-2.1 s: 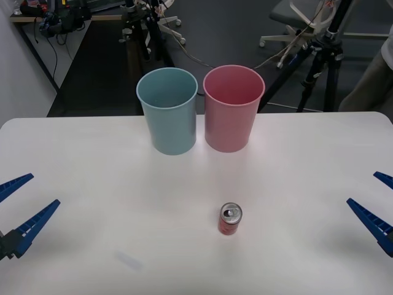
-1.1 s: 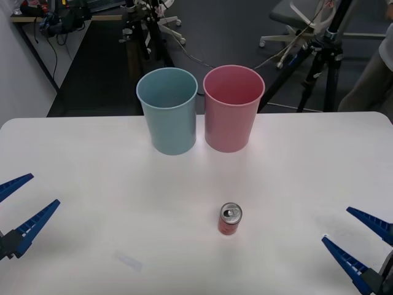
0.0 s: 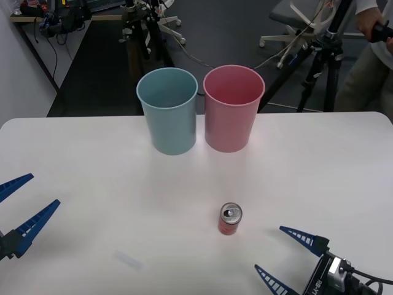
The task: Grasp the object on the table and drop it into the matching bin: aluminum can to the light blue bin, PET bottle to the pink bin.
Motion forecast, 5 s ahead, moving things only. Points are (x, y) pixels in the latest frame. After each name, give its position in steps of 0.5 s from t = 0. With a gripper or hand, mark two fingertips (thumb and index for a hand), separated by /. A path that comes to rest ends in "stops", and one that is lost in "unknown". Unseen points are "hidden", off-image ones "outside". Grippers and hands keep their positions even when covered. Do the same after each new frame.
red aluminum can: (230, 219) (230, 219) (230, 219) (230, 219) (230, 219) (229, 219) (227, 219) (230, 211) (228, 185) (215, 150) (194, 111)
hand on the left: (379, 23)/(370, 39) (372, 21)/(363, 37) (367, 19)/(357, 34) (364, 16)/(355, 32) (363, 14)/(354, 31) (363, 15)/(354, 31) (365, 12)/(355, 28) (369, 5)/(359, 20) outside outside outside
hand on the right: (389, 39)/(392, 49) (380, 38)/(390, 48) (375, 34)/(387, 43) (372, 31)/(386, 41) (370, 29)/(385, 41) (370, 29)/(385, 41) (371, 28)/(386, 39) (376, 23)/(389, 35) (380, 13)/(390, 24) (382, 5)/(390, 12) outside
robot's right gripper: (259, 266)/(282, 231) (238, 253)/(262, 222) (223, 244)/(249, 215) (209, 236)/(236, 209) (206, 229)/(233, 202) (214, 221)/(225, 211) (218, 217)/(220, 215) (219, 205)/(221, 203) (216, 179)/(218, 177) (205, 147)/(207, 145) (183, 103)/(185, 101)

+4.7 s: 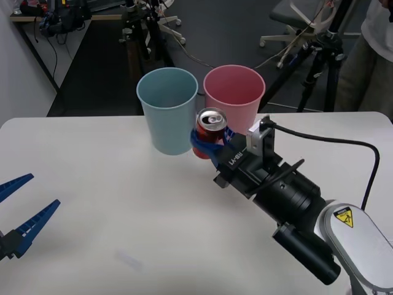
red aluminum can: (209, 133) (183, 93) (171, 66) (165, 55) (166, 78) (167, 97) (168, 102) stops
robot's right gripper: (197, 126)/(199, 124) (171, 84)/(173, 83) (158, 55)/(161, 55) (158, 49)/(161, 48) (157, 54)/(165, 51) (144, 62)/(180, 50) (140, 57)/(177, 46) (141, 59)/(179, 46) (170, 96)/(205, 76) (229, 140)/(257, 114) (287, 171)/(315, 145)

